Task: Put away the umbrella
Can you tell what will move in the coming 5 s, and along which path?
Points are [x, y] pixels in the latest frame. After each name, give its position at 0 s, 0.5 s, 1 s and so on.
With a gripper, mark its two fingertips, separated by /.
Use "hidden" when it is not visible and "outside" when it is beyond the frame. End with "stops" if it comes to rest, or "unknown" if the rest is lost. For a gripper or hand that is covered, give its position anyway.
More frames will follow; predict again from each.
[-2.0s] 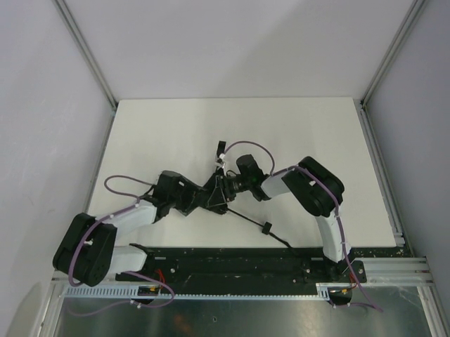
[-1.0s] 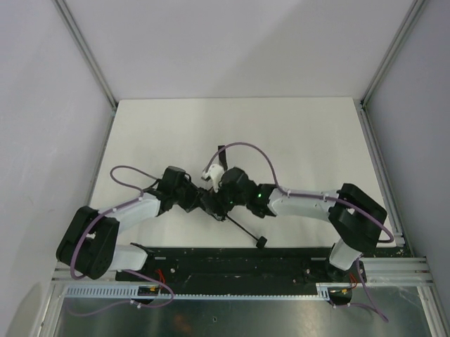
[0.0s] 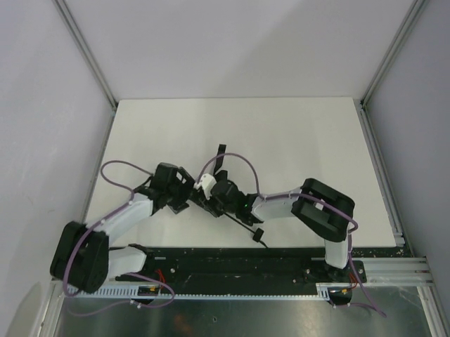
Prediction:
black folding umbrella: [219, 199] [215, 200] [212, 200] [213, 201] [214, 202] [214, 201] [215, 199] [214, 199] [210, 199] stops
robot's left gripper: [188, 203]/[202, 188] [187, 202]/[198, 184] [189, 217]/[198, 197] [191, 210]/[198, 197] [196, 201]/[198, 198] [198, 201]/[201, 197] [198, 201]/[200, 197] [188, 205]/[197, 192] [179, 200]/[189, 183] [182, 213]/[191, 193] [187, 206]/[194, 193]
robot's right gripper: [207, 208]/[210, 203] [201, 209]/[203, 207] [201, 211]/[203, 209] [202, 213]/[204, 211] [204, 211]/[207, 210] [204, 215]/[215, 200] [204, 209]/[209, 200] [202, 205]/[205, 200] [199, 205]/[201, 202] stops

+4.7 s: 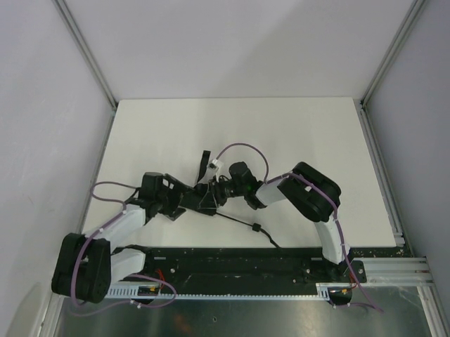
robot's left gripper: [185, 209]/[193, 190] [191, 201]/[194, 196] [196, 200]/[199, 196] [197, 200]/[200, 196] [195, 201]/[198, 196] [183, 203]/[197, 186] [189, 211]/[200, 193] [193, 205]/[199, 195] [196, 202]/[202, 192] stops
robot's right gripper: [200, 208]/[202, 205] [201, 207]/[204, 205] [203, 211]/[215, 203] [203, 217]/[214, 198] [206, 205]/[207, 202] [201, 205]/[204, 201] [201, 207]/[203, 204] [202, 206]/[204, 205] [200, 204]/[208, 201] [204, 210]/[218, 192] [202, 205]/[209, 193]

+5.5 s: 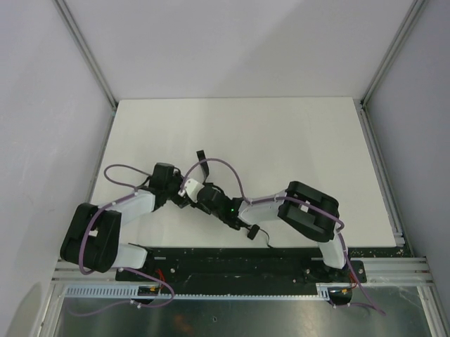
black folding umbrella: [212, 198] [213, 195] [213, 192] [212, 192] [211, 194] [213, 190] [211, 191] stops
robot's left gripper: [194, 199]/[200, 191] [182, 203]/[195, 187] [194, 196]/[202, 185] [202, 189]/[202, 188] [202, 189]/[202, 189] [195, 196]/[202, 187] [197, 196]/[207, 184] [203, 194]/[206, 190] [204, 195]/[208, 190] [203, 194]/[207, 189] [200, 191]/[204, 186]
robot's right gripper: [201, 200]/[204, 195] [200, 197]/[203, 192] [201, 196]/[204, 192] [203, 196]/[210, 190] [207, 206]/[219, 193] [212, 195]/[216, 191] [202, 195]/[205, 193] [204, 195]/[208, 195] [199, 210]/[216, 196] [209, 197]/[212, 195] [205, 196]/[209, 192]

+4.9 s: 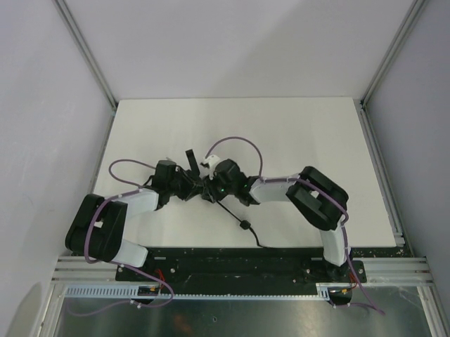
black folding umbrella: [210, 189] [210, 188] [211, 187] [211, 187] [211, 185] [215, 181] [217, 181] [218, 181] [219, 181] [221, 180] [222, 178]
robot's left gripper: [200, 191]/[204, 186] [201, 196]/[210, 186] [208, 191]/[208, 190] [207, 191]/[209, 190] [203, 188]/[205, 186] [188, 186]/[199, 178] [184, 184]/[196, 179] [189, 187]/[202, 183] [203, 183]/[209, 184] [207, 184]/[207, 184] [206, 174]/[206, 174]
robot's right gripper: [205, 196]/[210, 192] [207, 197]/[211, 196] [208, 196]/[213, 196] [202, 205]/[217, 194] [210, 195]/[215, 191] [214, 191]/[218, 188] [215, 194]/[219, 192] [216, 195]/[220, 193] [217, 195]/[221, 193] [220, 194]/[224, 193] [218, 182]/[222, 182]

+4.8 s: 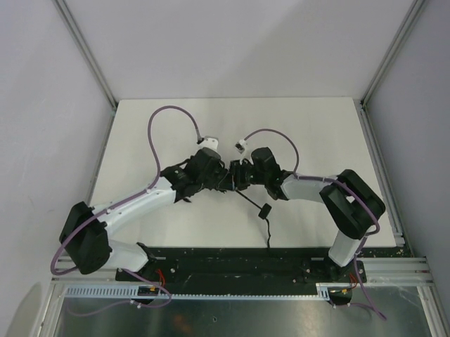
black folding umbrella: [222, 179] [224, 172] [224, 166] [223, 164] [222, 162] [222, 163] [229, 172] [230, 172] [236, 163] [243, 155] [240, 157]
robot's left gripper: [207, 176]/[207, 176] [207, 177]/[209, 177] [204, 179]/[219, 183] [189, 174]/[205, 178] [208, 191]/[216, 193] [219, 190]/[219, 190] [219, 200]/[219, 200] [215, 199]/[217, 199] [204, 198]/[216, 203] [213, 175]/[222, 165] [216, 163]/[224, 143]
robot's right gripper: [218, 185]/[223, 184] [218, 181]/[222, 180] [221, 177]/[224, 175] [222, 177]/[225, 173] [222, 175]/[226, 170] [223, 172]/[227, 168] [233, 179]/[235, 176] [235, 183]/[237, 179] [240, 169]/[244, 164] [246, 163]/[251, 158] [243, 167]/[248, 161]

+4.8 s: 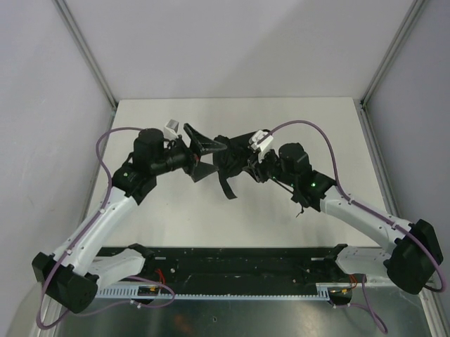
black folding umbrella: [241, 156] [239, 158] [236, 161] [247, 153] [281, 138] [273, 131] [229, 175] [216, 183] stops
robot's left gripper: [218, 166]/[225, 146] [207, 161]/[219, 143] [215, 168]/[229, 149] [186, 161]/[201, 156] [201, 168]/[213, 170] [198, 175]/[210, 179] [177, 184]/[191, 180] [178, 207]/[193, 192] [193, 203]/[205, 186] [205, 193]/[208, 187] [206, 194]/[209, 190]
robot's right gripper: [244, 166]/[249, 160] [241, 169]/[246, 163] [237, 174]/[241, 167] [252, 160]/[257, 155] [281, 141]/[288, 138] [285, 131]/[291, 127] [231, 195]/[233, 189] [219, 201]/[222, 195] [218, 201]/[221, 195] [218, 201]/[221, 195] [225, 210]/[236, 193]

